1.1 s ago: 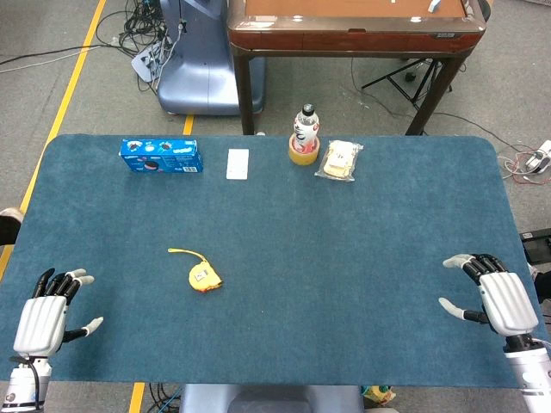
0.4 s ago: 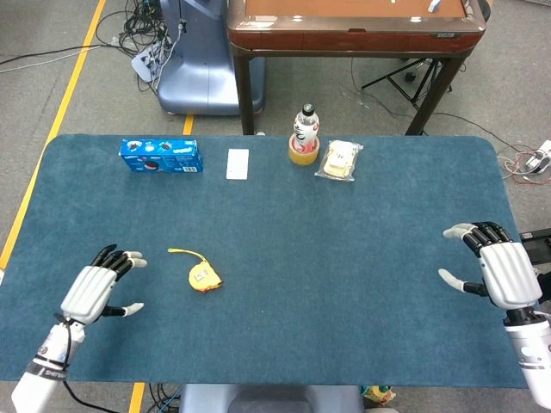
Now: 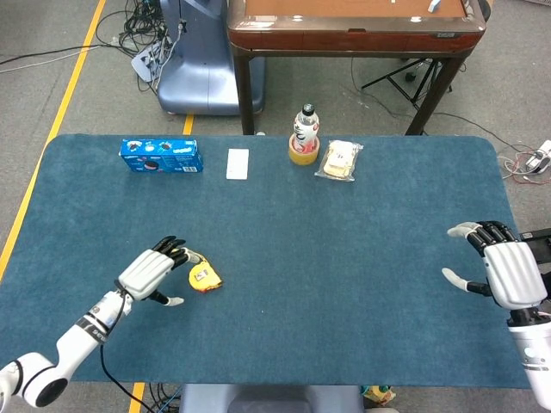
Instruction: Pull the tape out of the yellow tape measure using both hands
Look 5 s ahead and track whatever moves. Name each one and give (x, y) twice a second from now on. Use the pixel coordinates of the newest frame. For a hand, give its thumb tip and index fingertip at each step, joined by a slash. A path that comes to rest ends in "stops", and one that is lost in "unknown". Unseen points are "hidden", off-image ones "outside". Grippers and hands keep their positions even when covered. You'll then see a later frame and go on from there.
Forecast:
yellow tape measure: (204, 276) (204, 276) (203, 278) (201, 284) (201, 284) (200, 284) (200, 284) (206, 278) (218, 268) (232, 262) (241, 259)
left robot hand: (182, 300)/(199, 260) (202, 295)/(219, 258) (197, 297)/(213, 264) (189, 302)/(203, 268) (192, 302)/(207, 268) (192, 302)/(206, 269) (195, 300)/(206, 270) (202, 295)/(210, 264) (215, 287)/(221, 252) (229, 281)/(235, 244) (239, 279)/(244, 241)
right robot hand: (443, 270)/(449, 233) (450, 271)/(456, 234) (450, 273)/(455, 236) (444, 276)/(449, 239) (447, 276)/(452, 240) (449, 277)/(454, 240) (447, 277)/(452, 240) (422, 277)/(424, 239) (369, 277)/(366, 239) (316, 278)/(308, 240) (281, 276)/(272, 239)

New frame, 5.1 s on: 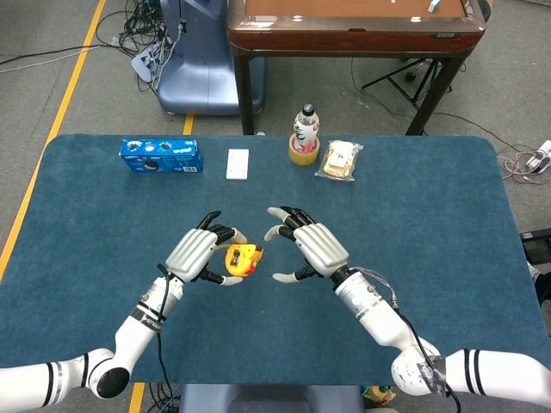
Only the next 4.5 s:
yellow tape measure: (243, 259) (244, 258) (241, 257) (237, 256) (236, 256) (234, 256) (234, 256) (229, 256) (212, 258) (196, 260)
left robot hand: (241, 279)/(245, 241) (243, 278)/(246, 240) (240, 277)/(243, 239) (235, 275)/(239, 238) (234, 274)/(238, 237) (233, 274)/(237, 237) (232, 274)/(236, 237) (228, 275)/(231, 238) (211, 276)/(214, 242) (195, 277)/(198, 244)
right robot hand: (274, 276)/(265, 239) (264, 276)/(257, 240) (261, 276)/(256, 243) (260, 273)/(258, 246) (261, 270)/(259, 245) (263, 264)/(263, 244) (264, 256)/(272, 250) (271, 252)/(277, 249) (290, 250)/(297, 248) (310, 250)/(318, 247)

